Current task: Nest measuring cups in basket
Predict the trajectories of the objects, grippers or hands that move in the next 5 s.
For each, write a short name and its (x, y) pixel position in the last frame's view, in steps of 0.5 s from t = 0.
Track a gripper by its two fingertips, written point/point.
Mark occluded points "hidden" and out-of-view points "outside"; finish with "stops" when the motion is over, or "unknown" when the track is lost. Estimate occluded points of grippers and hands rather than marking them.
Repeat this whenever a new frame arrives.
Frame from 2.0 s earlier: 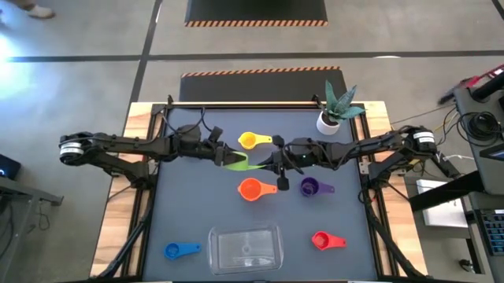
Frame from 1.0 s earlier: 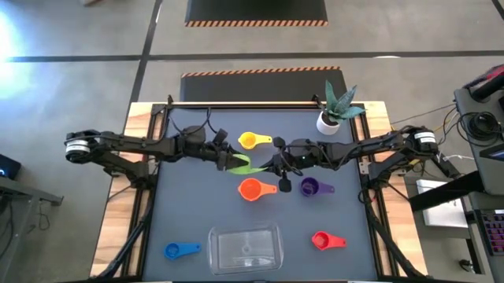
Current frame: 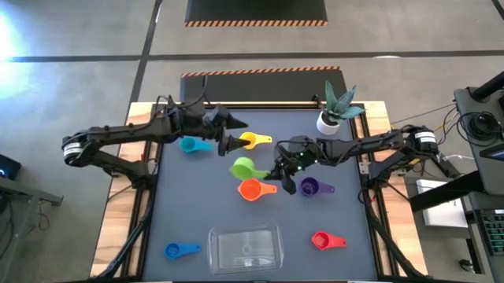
green measuring cup: (249, 169) (256, 178) (255, 185) (254, 189) stops
robot's left gripper: (247, 126)/(250, 141) (221, 128)/(221, 143) (216, 136)/(216, 152) (221, 138)/(222, 155) (222, 139)/(222, 155) (227, 149)/(226, 166) (229, 152)/(228, 170) (218, 153)/(216, 170) (217, 160)/(214, 177) (204, 165)/(198, 183) (202, 162)/(200, 178)
robot's right gripper: (264, 177)/(264, 177) (272, 186)/(272, 186) (272, 191)/(272, 191) (265, 197)/(265, 197) (274, 195)/(274, 192) (291, 182)/(291, 176) (322, 181)/(322, 176) (331, 191)/(331, 184) (327, 196)/(328, 179) (322, 198)/(323, 183) (320, 193)/(321, 184)

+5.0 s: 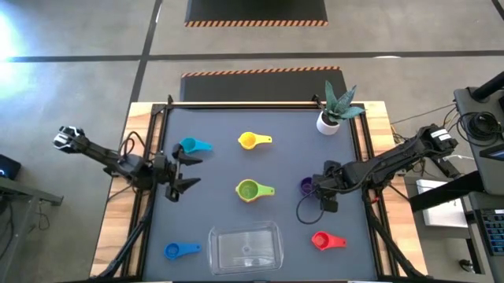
purple measuring cup: (316, 187) (306, 192) (298, 191) (278, 185) (257, 185) (252, 187) stops
robot's right gripper: (320, 193)/(321, 185) (309, 190)/(309, 186) (304, 186)/(304, 186) (285, 174)/(285, 174) (258, 182)/(258, 182) (259, 186)/(259, 186) (268, 193)/(265, 184) (265, 158)/(265, 147) (259, 145)/(259, 132) (256, 145)/(256, 131) (261, 139)/(261, 133)

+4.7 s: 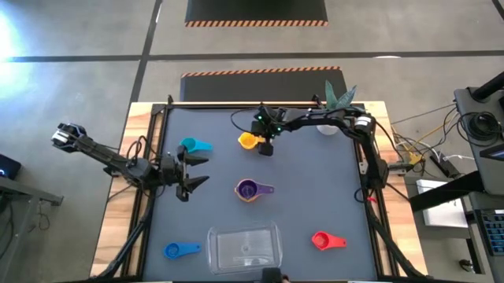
yellow measuring cup: (254, 140) (254, 145) (250, 155) (245, 168) (251, 174) (252, 183) (253, 187) stops
robot's right gripper: (256, 143)/(256, 131) (262, 138)/(262, 135) (261, 139)/(261, 139) (255, 155)/(255, 155) (263, 166)/(263, 166) (261, 174)/(261, 174) (264, 179)/(263, 172) (274, 195)/(272, 185) (309, 223)/(307, 212) (331, 242)/(330, 230) (337, 241)/(337, 229)

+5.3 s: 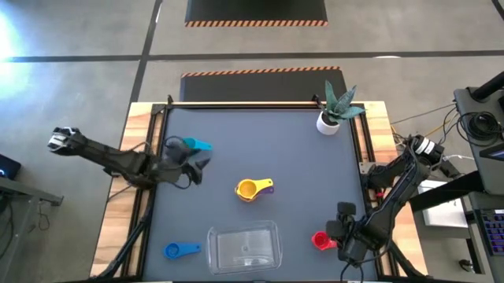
teal measuring cup: (194, 145) (194, 145) (195, 146) (202, 148) (217, 152) (233, 156) (242, 168) (250, 180) (254, 187) stops
robot's left gripper: (201, 150)/(209, 159) (191, 145)/(200, 154) (185, 147)/(194, 154) (187, 150)/(195, 157) (197, 153)/(197, 153) (229, 168)/(229, 168) (254, 186)/(254, 186) (251, 191)/(252, 192) (251, 188)/(254, 194) (242, 193)/(245, 201) (234, 201)/(234, 207)
robot's right gripper: (337, 239)/(336, 228) (337, 233)/(337, 221) (337, 232)/(338, 221) (335, 231)/(336, 219) (332, 227)/(331, 216) (328, 223)/(328, 211) (327, 223)/(328, 212) (326, 222)/(327, 211) (328, 225)/(328, 213) (335, 238)/(334, 227) (337, 256)/(336, 245)

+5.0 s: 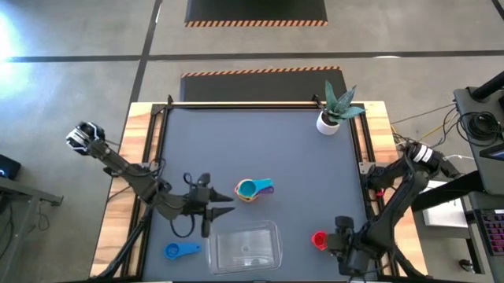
red measuring cup: (328, 241) (328, 241) (328, 241) (328, 241) (328, 241) (328, 241) (328, 242) (325, 237) (305, 213) (275, 188) (260, 183)
robot's left gripper: (234, 201)/(234, 207) (235, 202)/(235, 209) (236, 202)/(236, 209) (236, 201)/(236, 208) (229, 192)/(230, 199) (208, 177)/(207, 183) (205, 179)/(204, 184) (208, 181)/(208, 187) stops
robot's right gripper: (337, 256)/(336, 245) (337, 253)/(336, 241) (337, 246)/(336, 245) (333, 246)/(332, 237) (332, 253)/(332, 232) (334, 252)/(334, 232) (335, 245)/(334, 237) (334, 234)/(333, 232) (312, 208)/(312, 207) (280, 184)/(280, 184) (263, 177)/(263, 177)

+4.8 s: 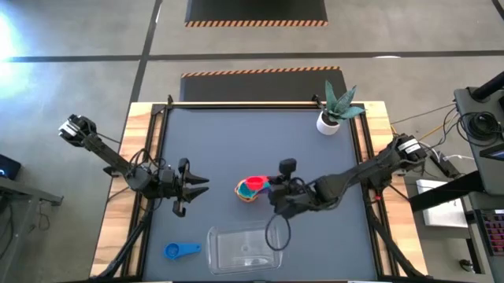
robot's left gripper: (209, 182)/(209, 188) (209, 182)/(209, 188) (209, 182)/(209, 188) (210, 182)/(209, 188) (211, 182)/(211, 188) (211, 182)/(211, 188) (211, 182)/(211, 188) (219, 189)/(219, 196) (195, 220)/(195, 226) (173, 239)/(174, 246) (172, 240)/(173, 246)
robot's right gripper: (268, 179)/(268, 178) (262, 177)/(262, 177) (263, 179)/(263, 179) (258, 185)/(258, 184) (256, 180)/(256, 180) (258, 185)/(258, 183) (263, 195)/(262, 187) (282, 198)/(282, 190) (290, 205)/(290, 198) stops

